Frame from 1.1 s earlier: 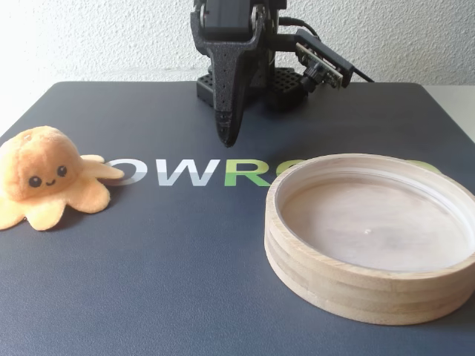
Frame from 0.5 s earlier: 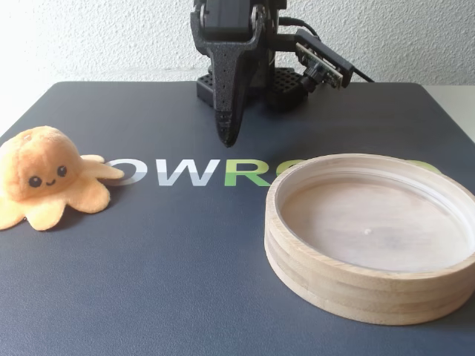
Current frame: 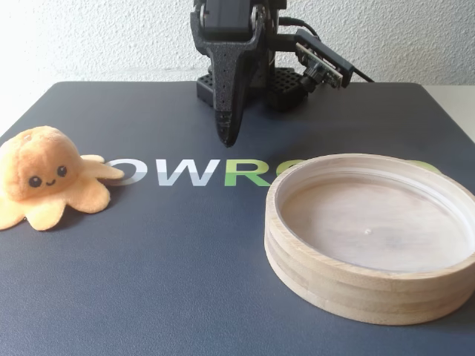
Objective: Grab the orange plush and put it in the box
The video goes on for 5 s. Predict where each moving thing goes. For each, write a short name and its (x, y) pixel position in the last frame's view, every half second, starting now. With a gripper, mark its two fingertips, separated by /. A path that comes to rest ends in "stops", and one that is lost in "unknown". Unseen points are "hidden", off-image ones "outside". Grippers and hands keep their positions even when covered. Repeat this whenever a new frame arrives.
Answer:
orange octopus plush: (50, 179) (50, 179) (50, 179) (50, 179) (50, 179) (50, 179) (50, 179) (50, 179) (75, 177) (83, 154) (268, 68)
black robot gripper: (226, 146)/(230, 145) (232, 125)/(236, 123) (238, 104)/(242, 102) (226, 90)/(237, 88) (147, 100)/(189, 99) (68, 110)/(141, 111) (16, 122)/(105, 124) (3, 138)/(88, 138) (46, 150)/(88, 152) (55, 121)/(97, 119) (254, 39)/(284, 31)

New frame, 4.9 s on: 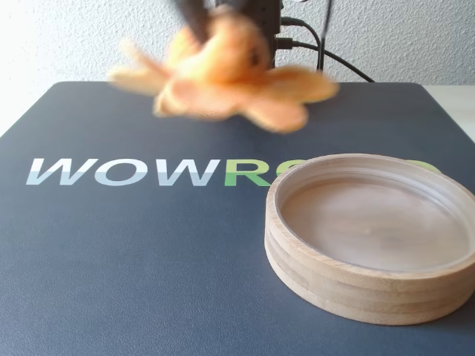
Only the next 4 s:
orange octopus plush: (223, 74) (446, 43) (398, 82) (377, 191) (371, 214) stops
black robot gripper: (203, 44)/(237, 35) (458, 19)/(474, 15) (387, 62)/(415, 48) (318, 84)/(399, 74) (266, 62)/(372, 65) (174, 44)/(299, 52) (86, 40)/(220, 45) (135, 53)/(236, 50) (183, 66)/(252, 55)

